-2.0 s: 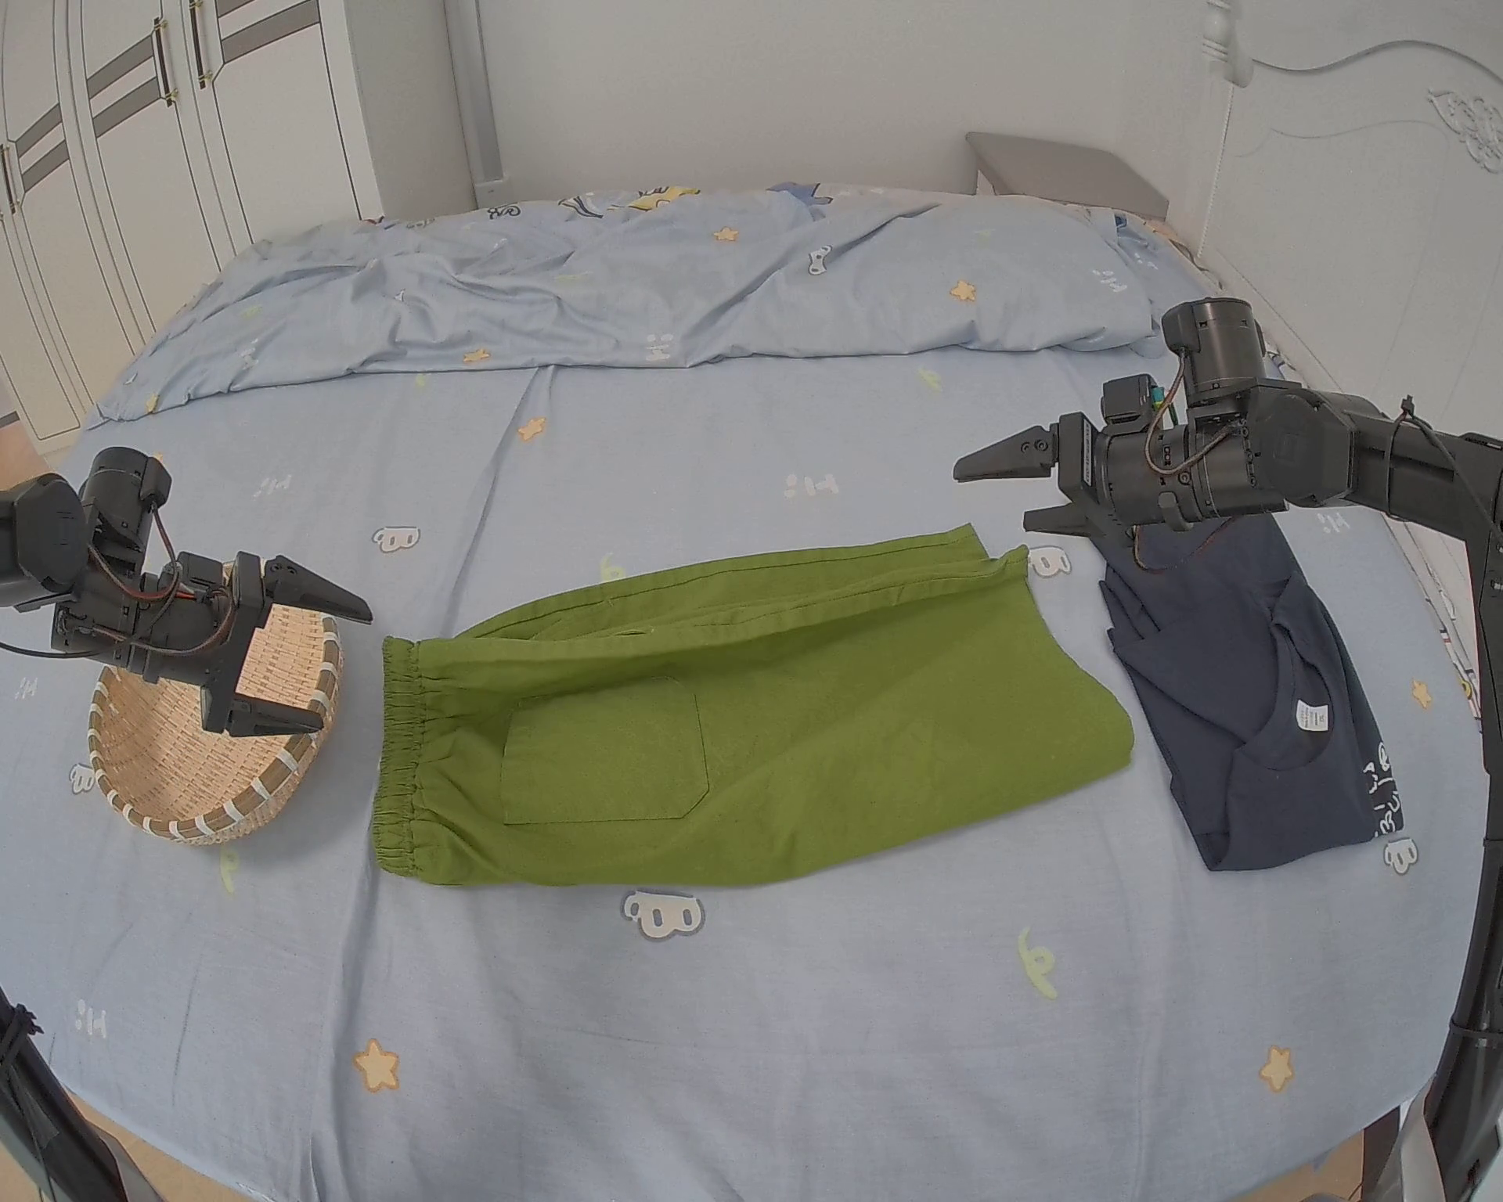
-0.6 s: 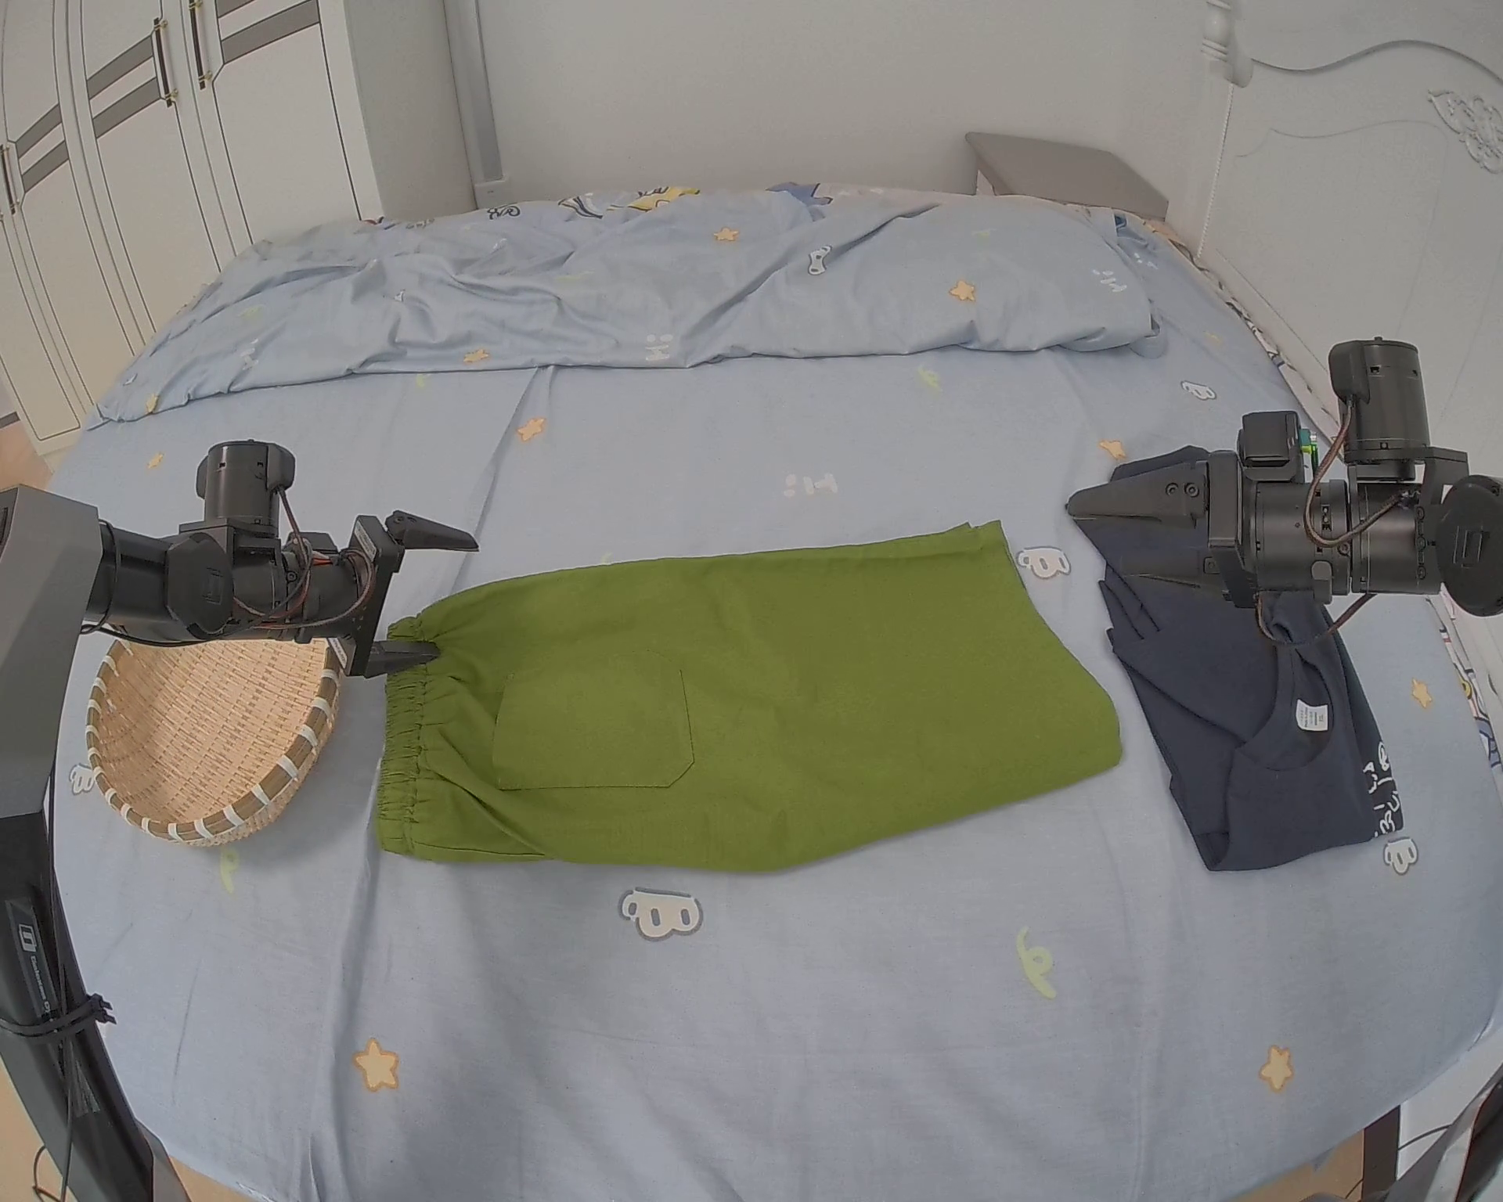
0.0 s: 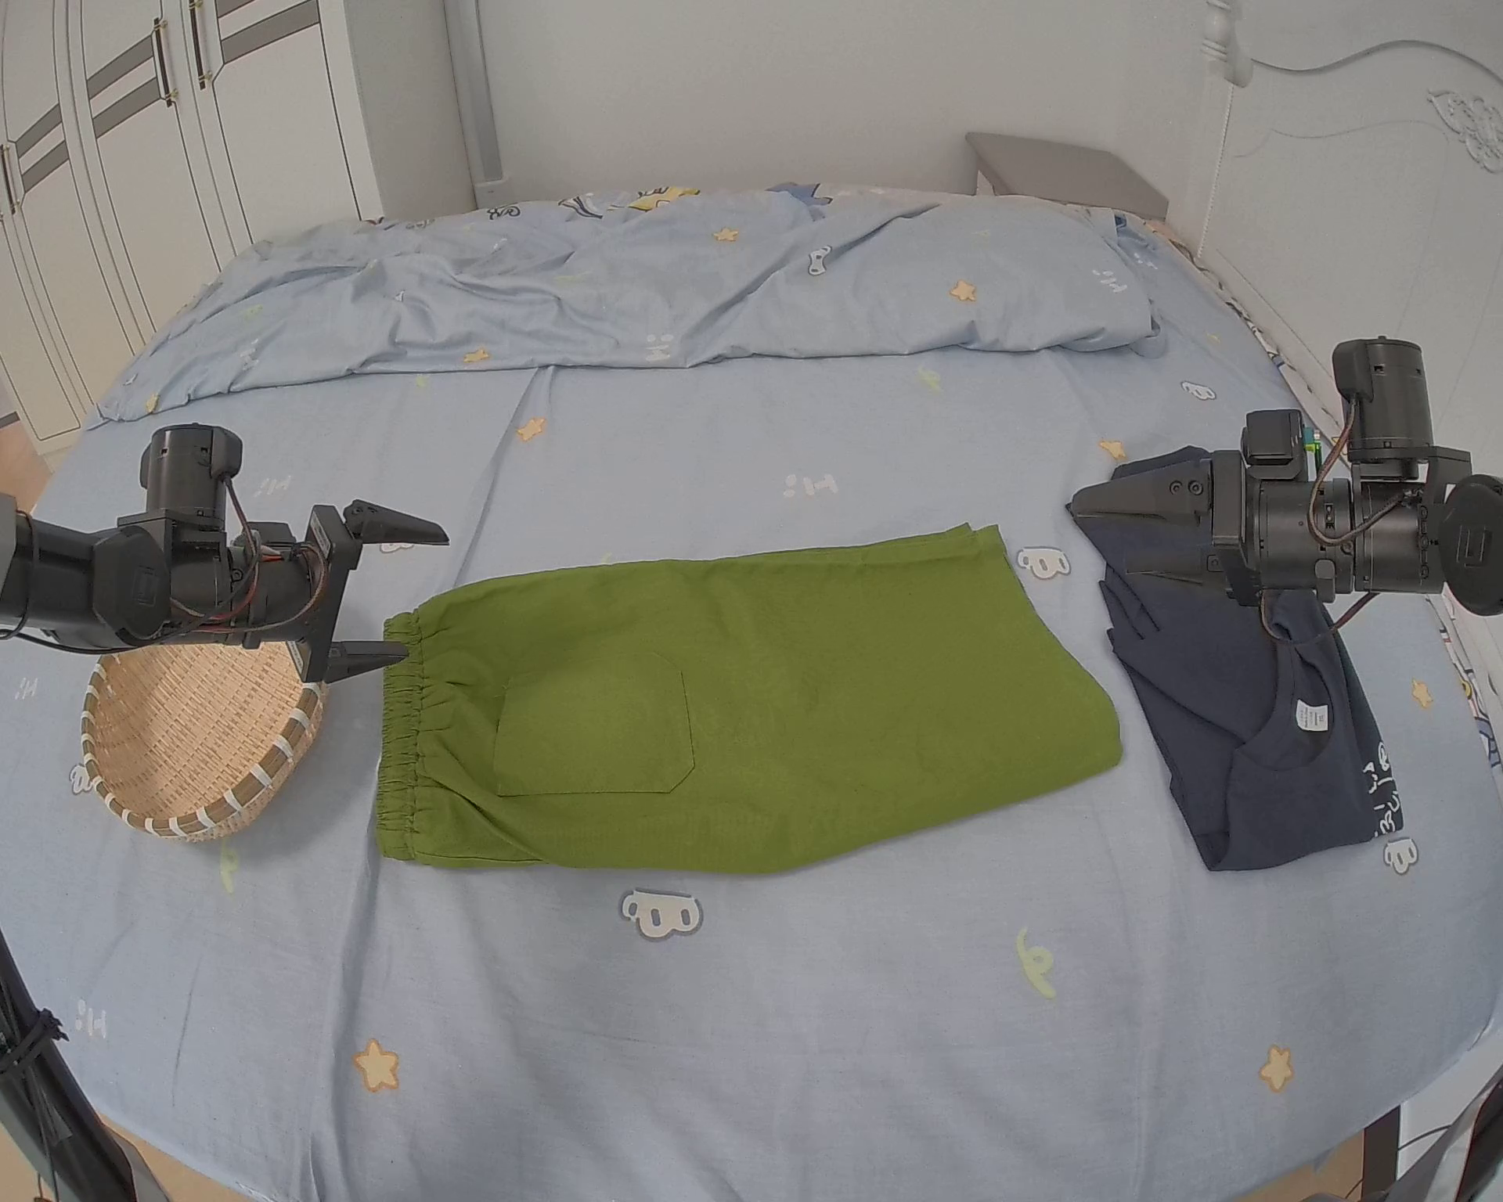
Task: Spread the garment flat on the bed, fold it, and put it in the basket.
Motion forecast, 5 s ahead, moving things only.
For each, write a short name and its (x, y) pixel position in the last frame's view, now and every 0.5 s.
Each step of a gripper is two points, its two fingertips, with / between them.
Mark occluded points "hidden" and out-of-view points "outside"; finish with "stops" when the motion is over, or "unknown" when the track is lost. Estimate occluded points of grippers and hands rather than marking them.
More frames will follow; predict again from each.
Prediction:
green shorts: (747, 704) (747, 704) (747, 704) (747, 704) (748, 704) (746, 703) (719, 700) stops
robot's left gripper: (398, 643)/(434, 535) (370, 726)/(414, 645) (381, 767)/(426, 695) (399, 789)/(457, 737) (418, 781)/(469, 720) (447, 759)/(454, 748) (406, 717)/(411, 703) (391, 699)/(396, 685) stops
robot's right gripper: (1070, 509)/(1120, 563) (1066, 517)/(1116, 569) (1060, 522)/(1110, 572) (1059, 523)/(1109, 573) (1059, 522)/(1109, 571) (1065, 519)/(1115, 569) (1061, 549)/(1119, 595) (1029, 641)/(1091, 674) (1011, 694)/(1074, 719) (968, 737)/(1030, 759) (996, 734)/(1030, 748)

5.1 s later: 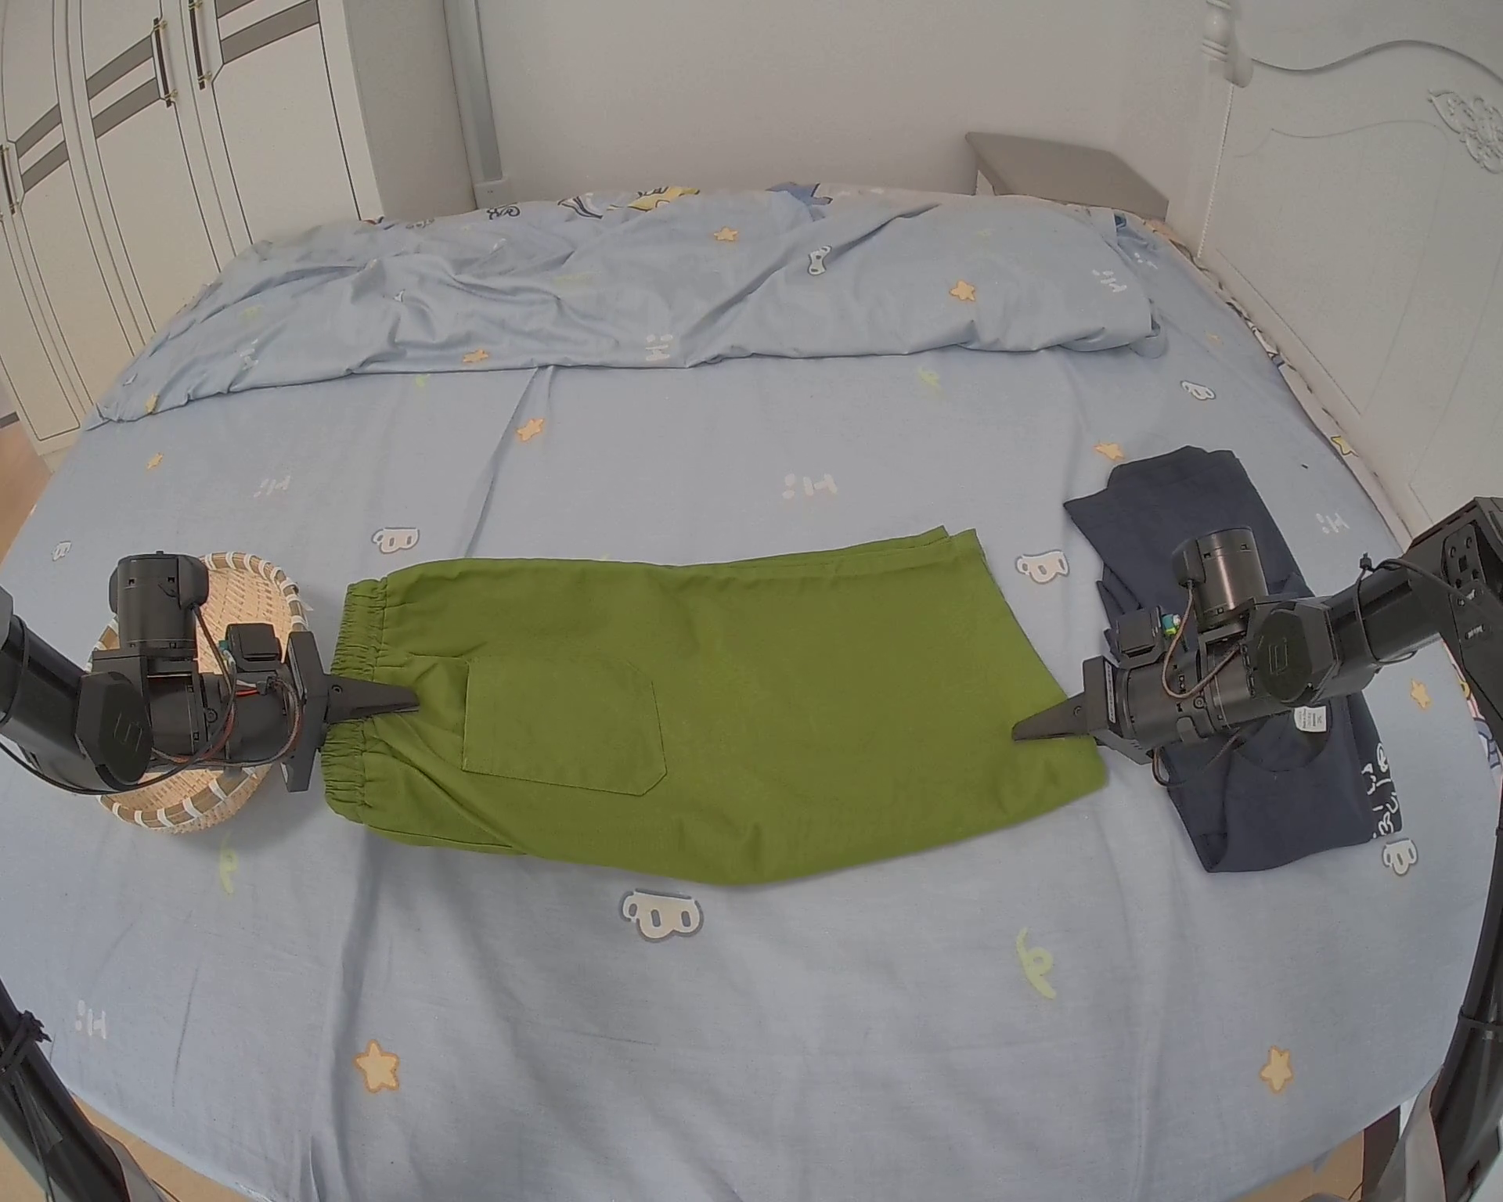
green shorts: (716, 707) (726, 695) (742, 786) (751, 937) (734, 958) (693, 964) (616, 957) (616, 950) (671, 941) (735, 945) (776, 971)
robot's left gripper: (400, 707)/(405, 693) (400, 708)/(405, 695) (393, 790)/(400, 778) (373, 924)/(381, 917) (365, 945)/(373, 939) (327, 923)/(337, 916) (229, 874)/(239, 872) (267, 843)/(279, 838) (446, 822)/(468, 825) (688, 877)/(717, 882) (784, 922)/(816, 927)
robot's right gripper: (1009, 736)/(1021, 742) (1039, 699)/(1044, 702) (1077, 795)/(1082, 798) (1100, 991)/(1105, 991) (1085, 1034)/(1098, 1032) (1100, 900)/(1148, 915) (1176, 752)/(1207, 785) (1185, 742)/(1213, 775) (1183, 747)/(1212, 777) (1169, 763)/(1203, 792) (1157, 777)/(1195, 803)

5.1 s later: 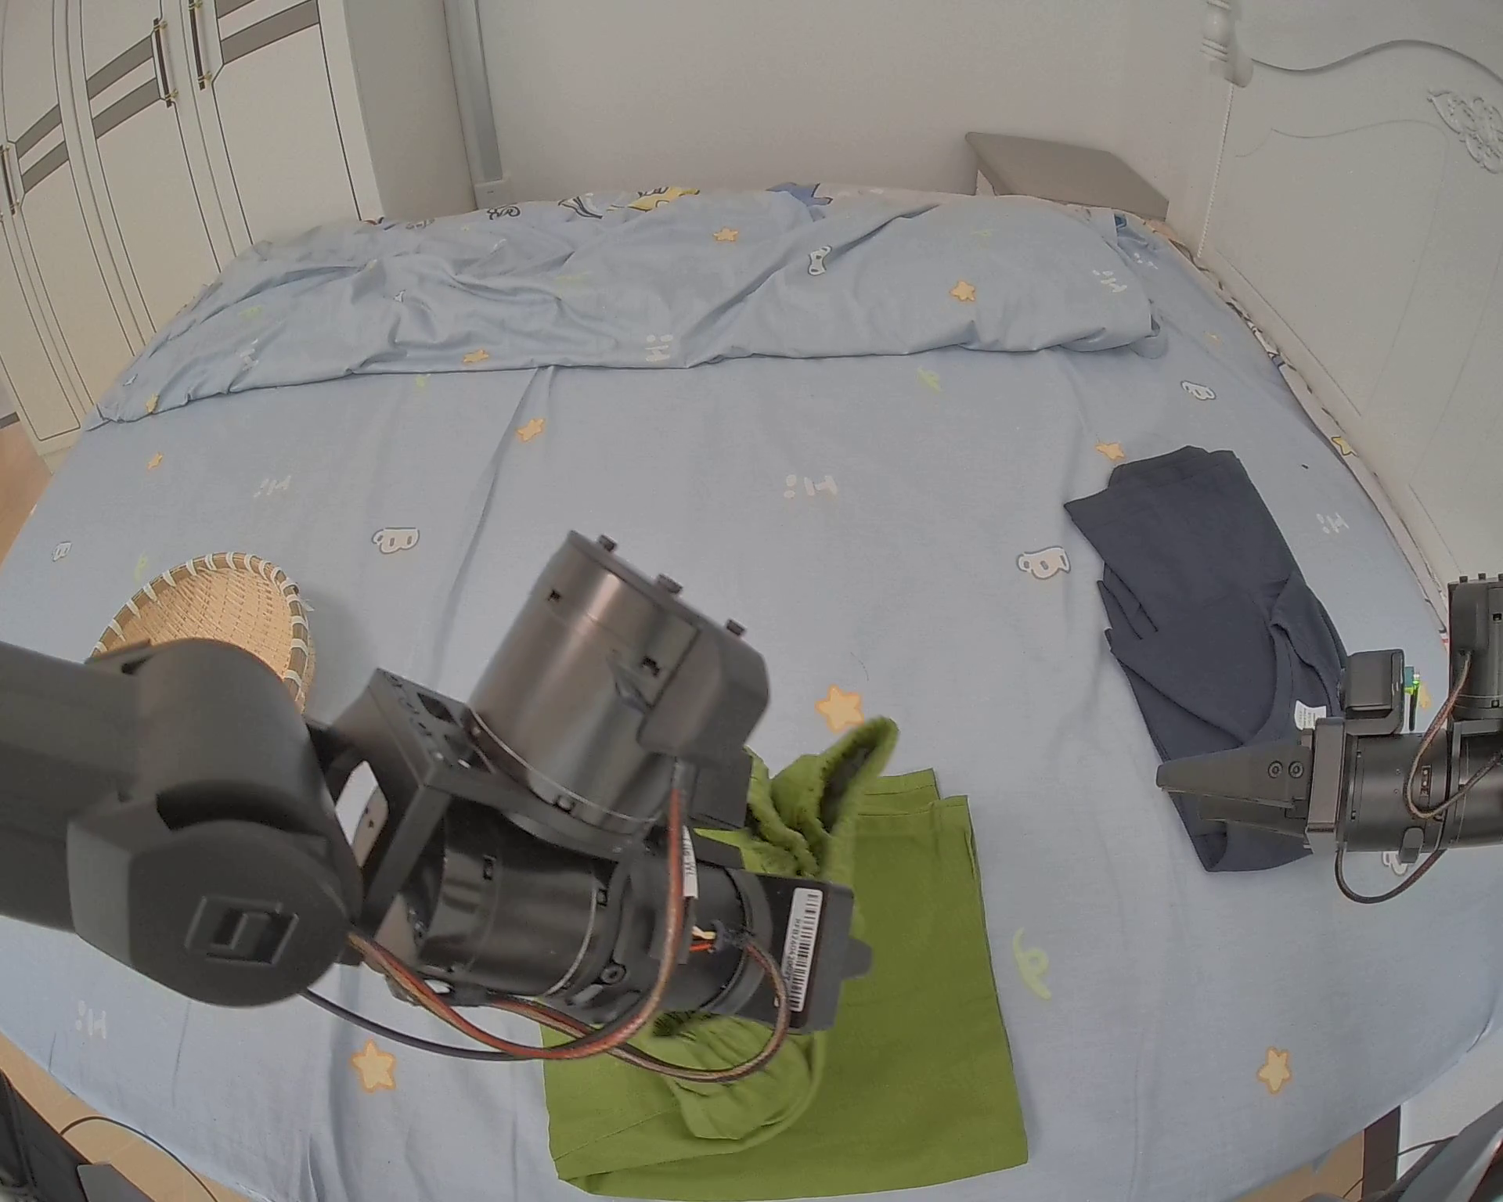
green shorts: (784, 977) (787, 981) (782, 981) (788, 980) (794, 980) (766, 955) (625, 857) (589, 855) (587, 845) (598, 821) (609, 796)
robot's left gripper: (796, 935)/(858, 944) (772, 933)/(949, 936) (541, 910)/(649, 862) (524, 979)/(611, 941) (659, 998)/(752, 957) (661, 962)/(669, 957) (525, 791)/(532, 783) (488, 801)/(495, 794) (493, 804)/(500, 798) (537, 858)/(546, 854) (627, 860)/(637, 861)
robot's right gripper: (1153, 780)/(1193, 806) (1133, 805)/(1175, 827) (1123, 827)/(1163, 840) (1136, 831)/(1170, 839) stops

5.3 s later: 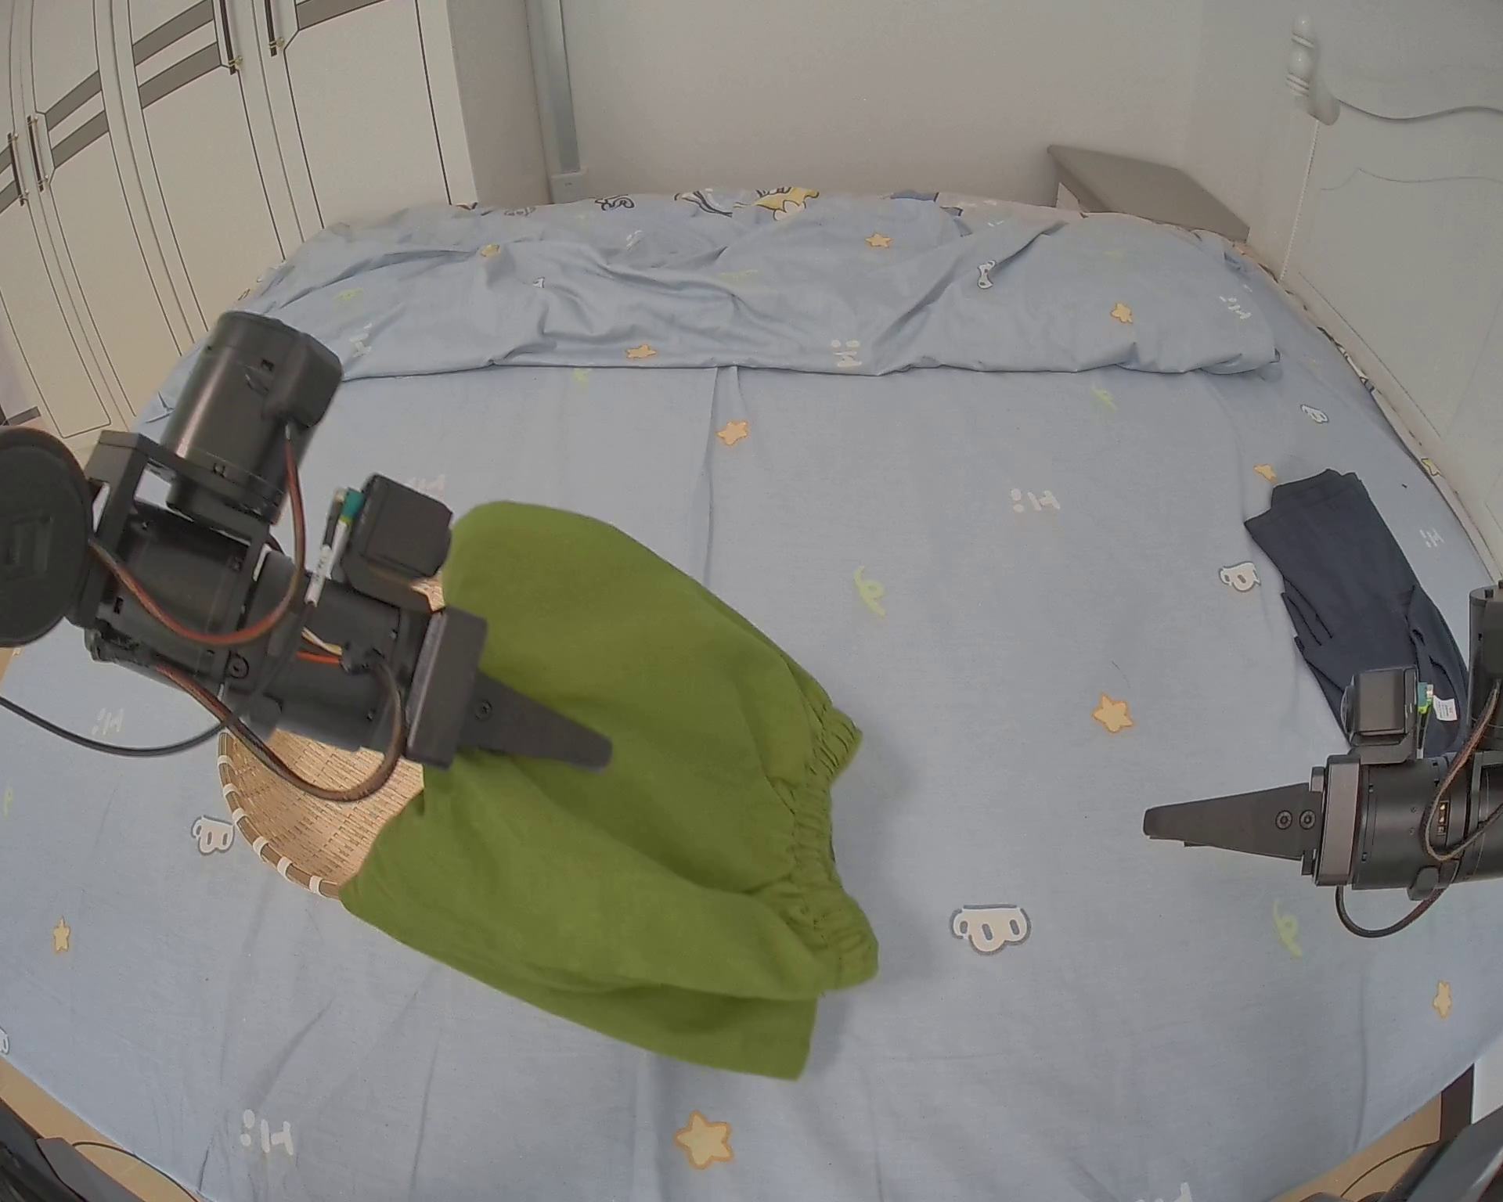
green shorts: (615, 782) (502, 706) (412, 653) (418, 688) (425, 718) (423, 700) stops
robot's left gripper: (589, 733)/(599, 734) (400, 466)/(408, 462) (315, 609)/(322, 604) (324, 757)/(332, 754) (380, 808)/(389, 805) (303, 762)/(392, 731) (205, 725)/(298, 721) (71, 871)/(158, 927) (74, 999)/(158, 1060) (77, 1007)/(187, 1079) (76, 1010)/(182, 1075)
robot's right gripper: (1141, 827)/(1177, 832) (1140, 827)/(1176, 831) (1136, 837)/(1171, 837) (1120, 873)/(1155, 864) (1116, 877)/(1152, 868) (1121, 867)/(1156, 859) (1146, 983)/(1187, 919) (1277, 1108)/(1321, 1010) (1338, 1126)/(1396, 1033) (1435, 989)/outside (1419, 1002)/(1497, 949)

